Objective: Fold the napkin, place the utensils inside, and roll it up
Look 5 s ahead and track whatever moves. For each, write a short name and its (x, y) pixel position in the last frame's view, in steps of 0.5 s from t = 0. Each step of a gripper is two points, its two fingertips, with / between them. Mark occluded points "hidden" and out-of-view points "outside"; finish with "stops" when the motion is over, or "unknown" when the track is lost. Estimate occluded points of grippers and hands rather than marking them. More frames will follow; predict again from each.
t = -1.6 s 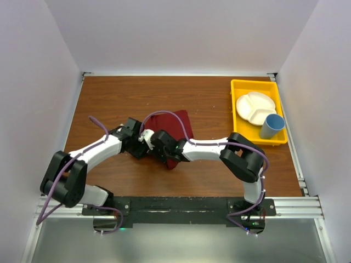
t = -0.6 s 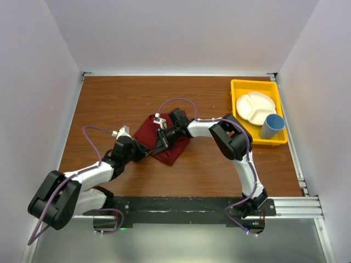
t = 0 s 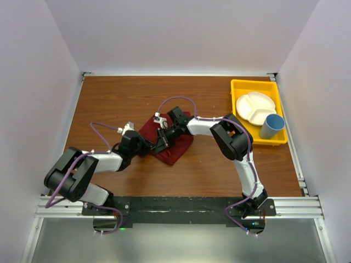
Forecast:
dark red napkin: (166, 138) (166, 133) (167, 129) (166, 128) (164, 128) (163, 128) (162, 127) (161, 127) (162, 127) (163, 127) (169, 126)
robot's left gripper: (154, 145)/(154, 145) (160, 144)/(160, 144) (161, 142)/(161, 142) (161, 142)/(161, 142) (160, 142)/(160, 142) (152, 138)/(153, 137) (140, 149)/(140, 149) (140, 145)/(140, 145) (139, 137)/(139, 137) (156, 138)/(156, 138) (160, 135)/(160, 135)
robot's right gripper: (156, 154)/(156, 154) (159, 151)/(166, 148) (173, 152)/(182, 142) (172, 155)/(178, 146) (176, 146)/(176, 146) (172, 147)/(172, 147) stops

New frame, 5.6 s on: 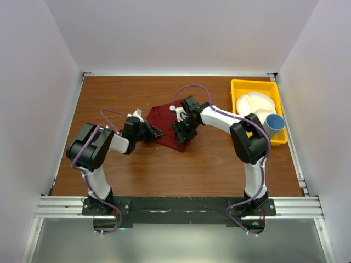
dark red napkin: (171, 125) (170, 124) (169, 124) (169, 123) (168, 128) (167, 133) (169, 134) (171, 136) stops
robot's left gripper: (162, 134)/(162, 134) (163, 133)/(163, 133) (163, 133)/(163, 133) (160, 135)/(160, 135) (139, 134)/(149, 128) (143, 152)/(152, 141) (153, 155)/(157, 144) (155, 151)/(155, 151) (155, 151)/(155, 151) (156, 153)/(156, 153) (155, 155)/(155, 155)
robot's right gripper: (178, 145)/(184, 142) (163, 150)/(170, 138) (163, 148)/(168, 136) (164, 141)/(166, 138) (161, 141)/(161, 141) (161, 151)/(161, 151) (161, 151)/(161, 151) (160, 151)/(161, 151) (163, 156)/(168, 150) (161, 164)/(167, 150) (159, 160)/(163, 152)

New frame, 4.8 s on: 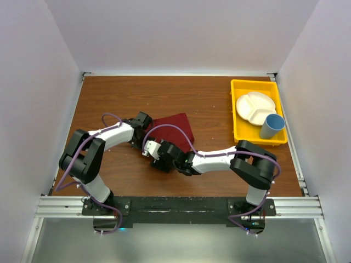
robot's left gripper: (156, 154)/(156, 154) (153, 155)/(153, 155) (136, 149)/(145, 138) (142, 155)/(151, 144) (151, 150)/(157, 140) (153, 149)/(154, 146) (153, 151)/(155, 149) (152, 152)/(154, 150) (149, 151)/(153, 147) (139, 143)/(148, 133) (145, 151)/(155, 143)
robot's right gripper: (160, 163)/(166, 150) (158, 156)/(158, 156) (157, 154)/(158, 153) (159, 153)/(160, 153) (159, 153)/(160, 153) (160, 153)/(161, 153) (161, 153)/(168, 145) (160, 166)/(167, 154) (161, 159)/(161, 158) (161, 155)/(162, 154) (161, 154)/(162, 154)

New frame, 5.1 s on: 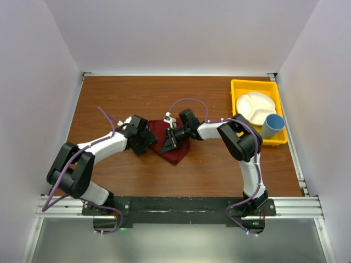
robot's left gripper: (146, 151)/(156, 142) (145, 145)/(150, 141) (151, 142)/(151, 142) (151, 143)/(151, 143) (150, 143)/(150, 143) (141, 143)/(147, 138) (145, 142)/(154, 137) (152, 140)/(154, 139) stops
robot's right gripper: (161, 154)/(162, 154) (163, 155)/(164, 155) (165, 155)/(169, 152) (157, 162)/(165, 150) (158, 158)/(163, 151) (158, 150)/(160, 148) (160, 149)/(161, 149) (160, 150)/(161, 150) (163, 147)/(169, 145) (154, 157)/(163, 147) (157, 153)/(166, 145)

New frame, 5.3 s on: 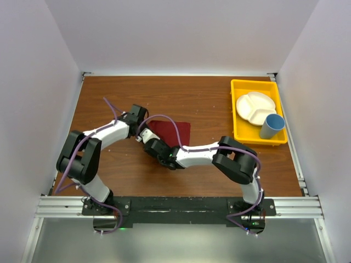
robot's left gripper: (152, 141)/(155, 139) (139, 136)/(149, 130) (146, 144)/(156, 138) (138, 135)/(148, 130) (153, 139)/(153, 139) (148, 134)/(148, 134) (143, 124)/(144, 123) (159, 143)/(159, 143) (161, 144)/(161, 144) stops
robot's right gripper: (161, 147)/(162, 146) (162, 143)/(163, 143) (162, 150)/(162, 150) (163, 151)/(164, 151) (164, 152)/(165, 152) (165, 152)/(165, 152) (165, 152)/(165, 152) (165, 153)/(166, 153) (166, 151)/(171, 150) (174, 151)/(176, 150) (178, 159)/(182, 157)

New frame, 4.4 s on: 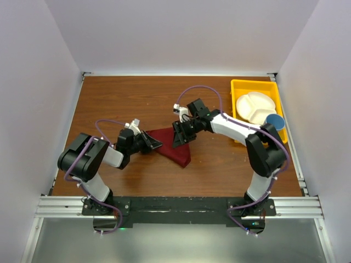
robot's left gripper: (162, 144)/(162, 144) (163, 144)/(163, 144) (164, 143)/(164, 143) (164, 144)/(164, 144) (148, 137)/(156, 133) (143, 148)/(153, 140) (149, 144)/(151, 142) (149, 145)/(150, 144) (149, 148)/(150, 147) (142, 152)/(149, 143) (143, 140)/(150, 133)
robot's right gripper: (172, 147)/(178, 145) (178, 160)/(180, 159) (162, 160)/(171, 147) (166, 157)/(172, 148) (166, 148)/(166, 148) (164, 149)/(164, 150) (165, 151)/(165, 151) (158, 154)/(167, 145) (156, 158)/(166, 144) (159, 153)/(159, 152) (161, 147)/(162, 147)

